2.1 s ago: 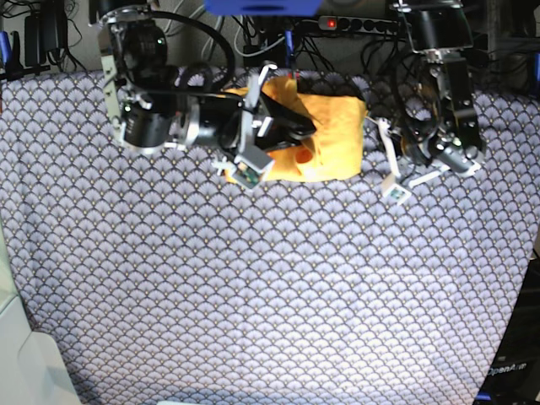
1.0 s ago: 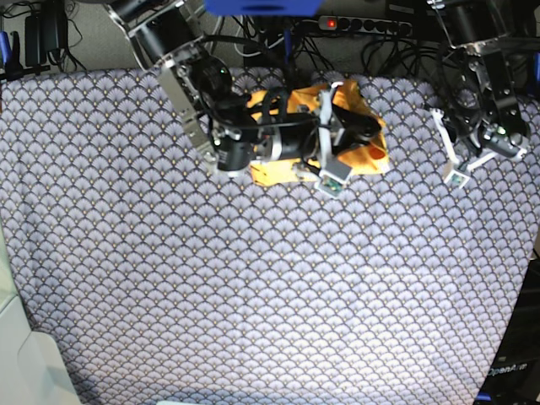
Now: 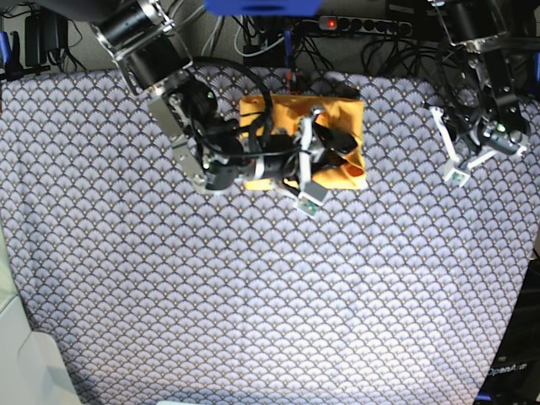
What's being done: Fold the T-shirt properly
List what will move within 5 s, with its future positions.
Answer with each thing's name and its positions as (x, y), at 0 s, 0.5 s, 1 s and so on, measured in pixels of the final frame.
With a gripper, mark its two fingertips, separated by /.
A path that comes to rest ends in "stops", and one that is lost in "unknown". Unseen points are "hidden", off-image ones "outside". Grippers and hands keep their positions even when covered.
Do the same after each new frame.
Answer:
orange T-shirt: (303, 142) (306, 141) (309, 140) (312, 139) (314, 139) (314, 138) (313, 137) (313, 137) (311, 138) (298, 142) (283, 143)
robot's left gripper: (442, 123)/(440, 122) (443, 123)/(440, 122) (460, 119)/(458, 118) (454, 119)/(452, 118) (454, 120)/(452, 118) (459, 106)/(457, 105) (439, 129)/(437, 127) (387, 158)/(384, 156) (370, 138)/(368, 136) (347, 159)/(345, 158) (335, 200)/(333, 198)
robot's right gripper: (352, 144)/(345, 154) (359, 144)/(348, 167) (300, 172)/(299, 174) (321, 139)/(320, 140) (378, 96)/(378, 97) (290, 130)/(290, 131) (265, 139)/(265, 140) (256, 128)/(255, 129) (263, 123)/(262, 124) (264, 113)/(264, 115) (247, 103)/(246, 105)

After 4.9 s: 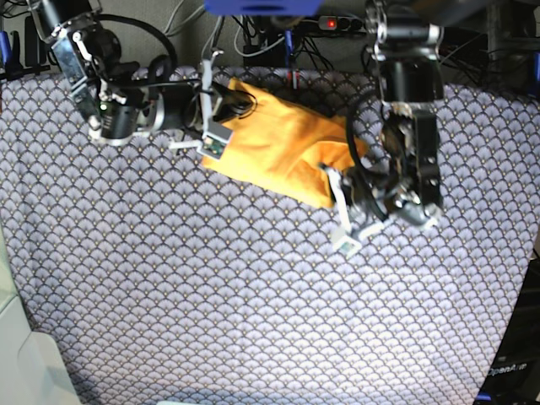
orange T-shirt: (283, 143) (283, 143) (283, 143) (280, 145) (266, 152) (254, 156) stops
robot's left gripper: (327, 191)/(325, 189) (397, 151)/(395, 150) (359, 121)/(357, 119) (339, 124)/(336, 122) (307, 148)/(305, 147) (279, 189)/(277, 188) (381, 175)/(379, 173) (382, 159)/(380, 158) (385, 160)/(383, 159) (385, 160)/(382, 159) (390, 159)/(387, 158)
robot's right gripper: (249, 104)/(249, 105) (220, 141)/(219, 142) (200, 187)/(200, 188) (224, 171)/(223, 172) (227, 138)/(226, 139) (216, 121)/(215, 122) (191, 168)/(190, 170) (232, 156)/(231, 157) (237, 134)/(237, 135) (239, 145)/(238, 146) (248, 129)/(247, 130)

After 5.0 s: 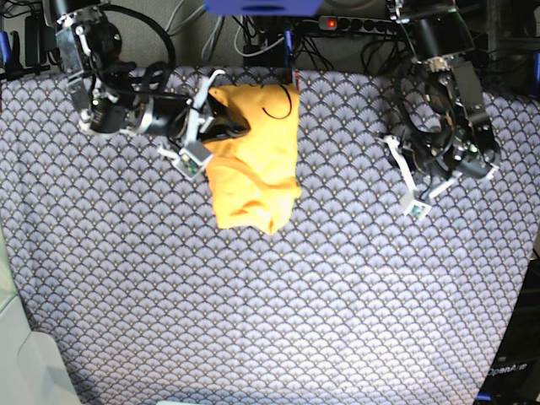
robot's left gripper: (390, 159)/(387, 158) (390, 159)/(387, 158) (391, 146)/(388, 145) (393, 142)/(391, 141) (393, 142)/(391, 141) (393, 142)/(391, 141) (399, 136)/(396, 135) (400, 133)/(397, 132) (400, 133)/(397, 132) (401, 127)/(399, 125) (412, 119)/(409, 118)
robot's right gripper: (248, 129)/(247, 130) (249, 116)/(249, 117) (253, 171)/(252, 172) (257, 197)/(256, 198) (261, 188)/(260, 188) (292, 191)/(291, 192) (291, 175)/(290, 176) (295, 163)/(295, 164) (312, 176)/(311, 177) (298, 187)/(297, 187) (290, 190)/(290, 191)

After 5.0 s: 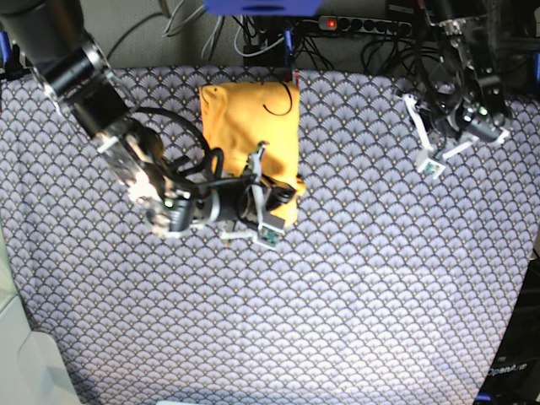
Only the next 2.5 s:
robot's left gripper: (412, 119)/(409, 118) (429, 110)/(426, 108) (441, 66)/(441, 66) (420, 21)/(420, 21) outside outside
robot's right gripper: (290, 190)/(290, 191) (223, 144)/(222, 145) (129, 66)/(128, 67) (80, 14)/(79, 15) outside outside

